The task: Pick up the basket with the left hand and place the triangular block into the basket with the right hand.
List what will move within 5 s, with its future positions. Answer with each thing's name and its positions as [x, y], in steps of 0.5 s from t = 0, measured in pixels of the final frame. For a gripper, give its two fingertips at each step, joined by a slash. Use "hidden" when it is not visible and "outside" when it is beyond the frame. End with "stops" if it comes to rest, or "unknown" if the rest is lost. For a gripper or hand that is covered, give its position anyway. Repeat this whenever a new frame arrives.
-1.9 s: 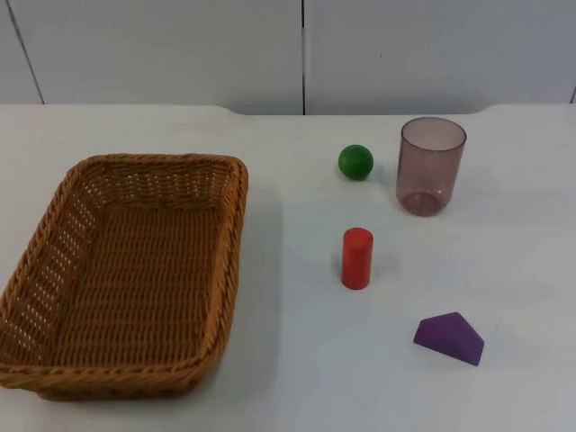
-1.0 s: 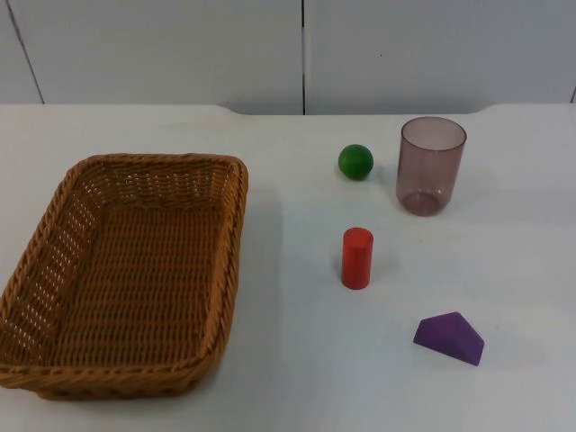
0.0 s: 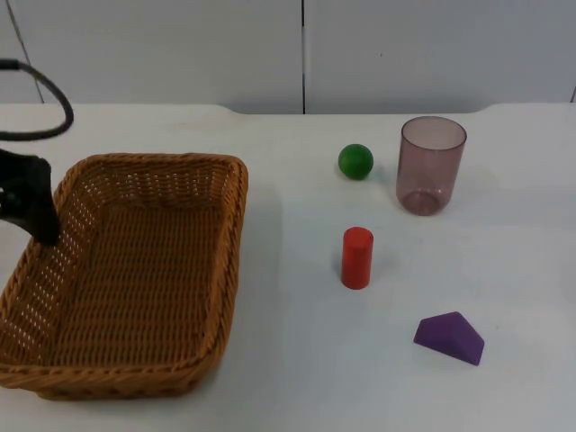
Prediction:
brown wicker basket: [131, 274] [131, 274] [122, 268] [117, 294] [117, 299] [117, 298] [117, 295] [117, 293] [117, 292] [118, 290] [119, 287]
purple triangular block: [450, 337] [450, 337] [450, 337] [450, 337] [450, 337] [450, 338] [450, 338] [465, 263] [523, 114] [381, 77] [194, 166]
robot's left gripper: outside/[44, 235] [22, 299]/[80, 295] [43, 282]/[54, 280] [15, 323]/[28, 320] [24, 322]/[36, 318] [24, 321]/[36, 318] [25, 319]/[37, 316] [25, 318]/[37, 314] [27, 317]/[38, 313] [27, 314]/[39, 311] [30, 312]/[42, 309]
robot's right gripper: outside outside outside outside outside [468, 311]/[497, 248] [449, 359]/[468, 313] [470, 279]/[480, 257] [524, 139]/[540, 116] [380, 100]/[398, 80] [193, 177]/[212, 158]

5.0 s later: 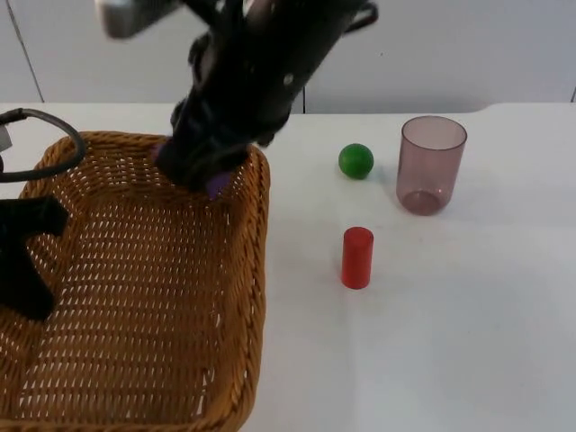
brown wicker basket: [119, 287] [119, 286] [121, 278] [135, 271] [148, 271] stops
purple triangular block: [194, 166] [186, 219] [179, 230] [183, 222] [191, 229] stops
robot's left gripper: [30, 312]/[42, 309] [32, 311]/[44, 308] [34, 302]/[46, 299] [53, 295]/[64, 292] [61, 285]/[96, 274] [2, 195]/[77, 178] outside outside outside outside outside
robot's right gripper: [193, 177]/[212, 158] [201, 118]/[249, 83] outside outside outside outside outside outside outside outside outside

